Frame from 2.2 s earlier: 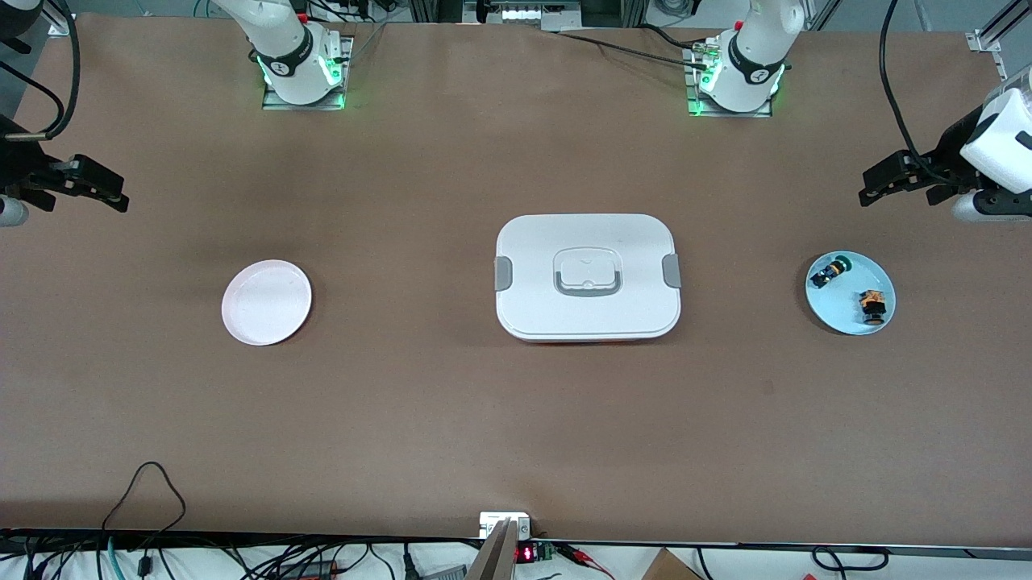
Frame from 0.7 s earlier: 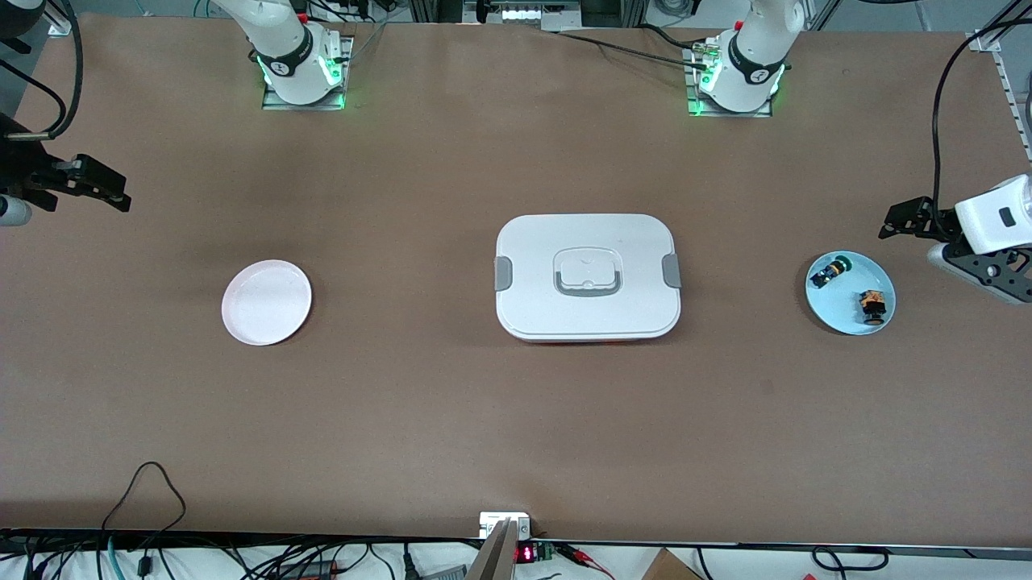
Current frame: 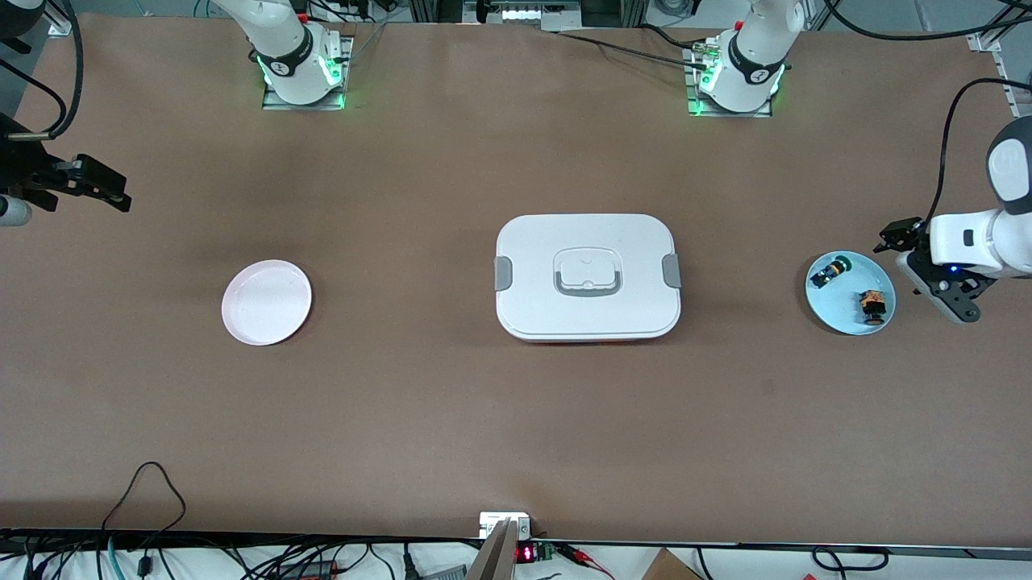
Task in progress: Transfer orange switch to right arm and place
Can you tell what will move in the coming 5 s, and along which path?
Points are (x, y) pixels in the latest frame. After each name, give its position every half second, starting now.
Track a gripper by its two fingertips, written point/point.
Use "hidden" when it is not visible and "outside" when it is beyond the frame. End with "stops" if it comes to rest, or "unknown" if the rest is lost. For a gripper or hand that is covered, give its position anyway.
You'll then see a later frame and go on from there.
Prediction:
orange and black switch: (872, 306) (872, 306) (872, 306) (872, 306) (871, 305) (870, 303) (869, 300) (860, 297) (831, 279) (760, 265) (653, 240)
robot's left gripper: (879, 250)/(915, 289) (894, 272)/(916, 314) (885, 286)/(898, 328) (878, 289)/(885, 330) (876, 284)/(880, 325) (870, 280)/(873, 320) (869, 286)/(870, 316) (854, 283)/(856, 313) (831, 262)/(830, 296) (768, 244)/(763, 284) (641, 209)/(628, 255)
robot's right gripper: (57, 205)/(125, 206) (55, 204)/(123, 204) (86, 199)/(148, 197) (153, 213)/(207, 205) (229, 221)/(265, 205) (308, 211)/(317, 192) (404, 215)/(403, 204) (462, 213)/(458, 206) (520, 208)/(520, 205) (542, 202)/(544, 200) (549, 202)/(553, 201)

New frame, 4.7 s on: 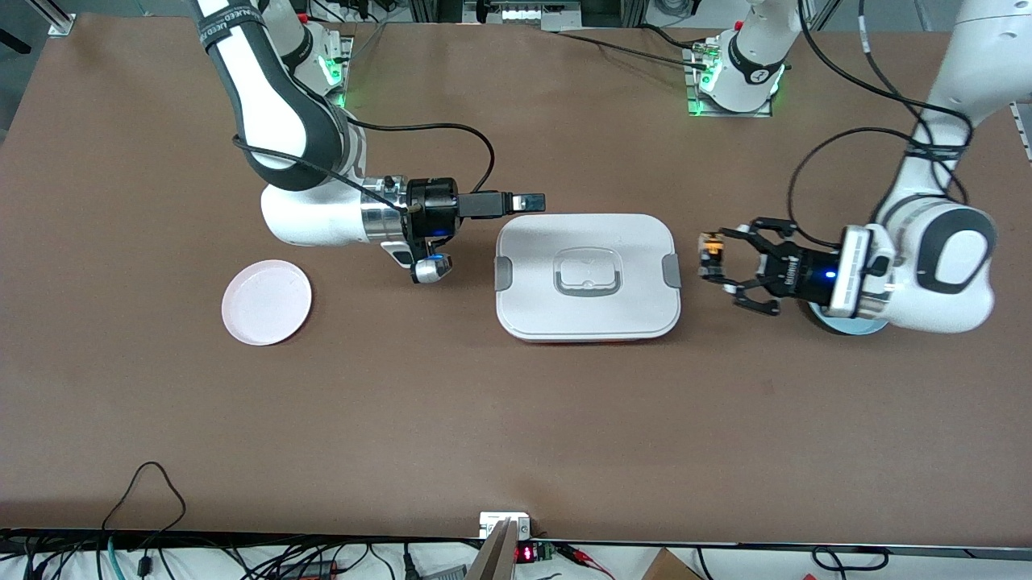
orange and black switch: (711, 258) (610, 228) (557, 213) (560, 216) (560, 216) (560, 216) (560, 216) (558, 217) (551, 224) (499, 254) (437, 264)
robot's left gripper: (719, 234)/(710, 276) (587, 192)/(574, 239) (567, 189)/(555, 238) (567, 189)/(556, 239) (567, 190)/(556, 239) (567, 191)/(556, 240) (567, 191)/(556, 241) (567, 191)/(556, 241) (653, 248)/(654, 315) (794, 278)/(805, 330) (895, 307)/(929, 353)
robot's right gripper: (545, 203)/(548, 202) (555, 199)/(561, 197) (555, 200)/(561, 199) (553, 204)/(559, 204) (554, 208)/(559, 208) (560, 216)/(565, 216) (569, 220)/(572, 220) (570, 220)/(572, 219) (567, 224)/(569, 222) (506, 262)/(512, 257) (437, 271)/(447, 264)

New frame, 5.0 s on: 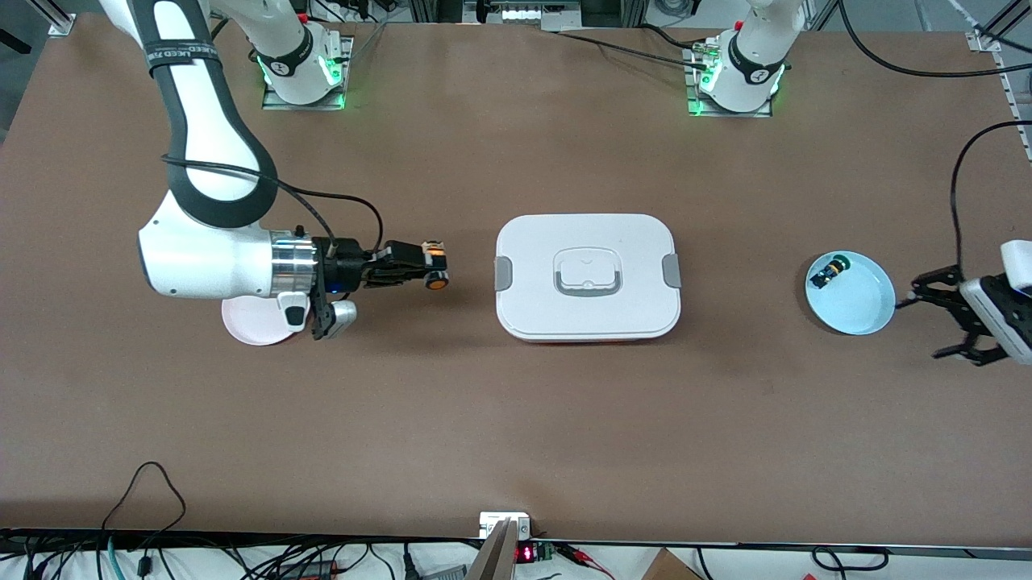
orange and black switch: (434, 264) (373, 280) (312, 279) (260, 278) (264, 288) (272, 293) stops
robot's left gripper: (901, 309)/(937, 354) (916, 287)/(983, 313) (873, 222)/(938, 224) (876, 222)/(938, 221) (872, 221)/(933, 220) (867, 221)/(928, 220) (867, 221)/(927, 220) (865, 220)/(925, 219) stops
robot's right gripper: (435, 272)/(444, 264) (369, 288)/(382, 277) (304, 291)/(316, 275) (250, 294)/(257, 275) (256, 305)/(263, 287) (265, 306)/(271, 289) (259, 310)/(268, 289) (225, 311)/(259, 277) (188, 269)/(237, 255) (135, 230)/(195, 227) (42, 209)/(112, 213)

